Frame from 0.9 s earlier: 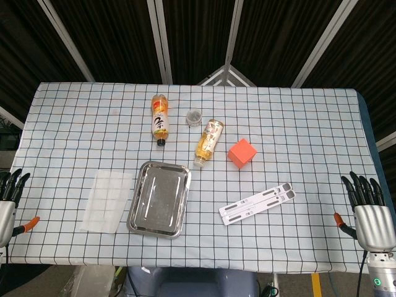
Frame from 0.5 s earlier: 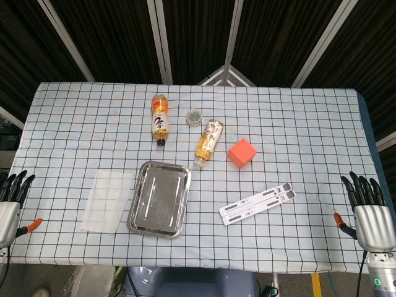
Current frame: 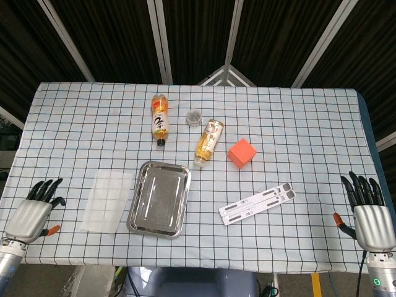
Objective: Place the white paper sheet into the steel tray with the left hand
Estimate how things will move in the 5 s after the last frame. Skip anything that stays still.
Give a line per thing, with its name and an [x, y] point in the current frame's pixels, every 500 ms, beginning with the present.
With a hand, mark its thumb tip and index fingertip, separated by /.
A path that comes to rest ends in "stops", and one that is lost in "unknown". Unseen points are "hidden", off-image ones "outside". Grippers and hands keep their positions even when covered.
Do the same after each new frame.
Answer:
white paper sheet: [107, 201] [107, 201] [107, 201] [107, 200] [111, 194] [111, 194] [113, 181] [152, 176] [160, 189] [162, 195] [161, 198]
left robot hand: [59, 227]/[64, 204] [76, 234]/[82, 214] [82, 233]/[89, 215] [86, 231]/[92, 216] [91, 223]/[92, 219] [89, 218]/[90, 216] [90, 181]/[91, 179] [130, 167]/[131, 165] [138, 193]/[140, 191] [142, 207]/[147, 200] [136, 218]/[151, 189]

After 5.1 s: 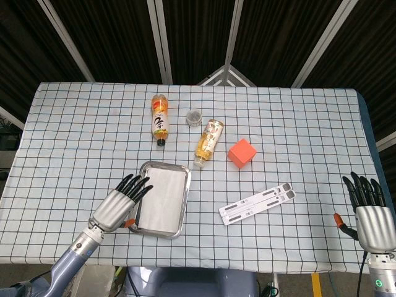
left robot hand: [134, 220]/[152, 186] [124, 219]/[142, 183] [130, 217]/[148, 196] [139, 228]/[160, 202] [144, 231]/[160, 208] [142, 232]/[155, 209] [142, 232]/[154, 209] [141, 231]/[153, 209] [138, 231]/[150, 208] [135, 228]/[149, 203] [118, 216]/[137, 184]

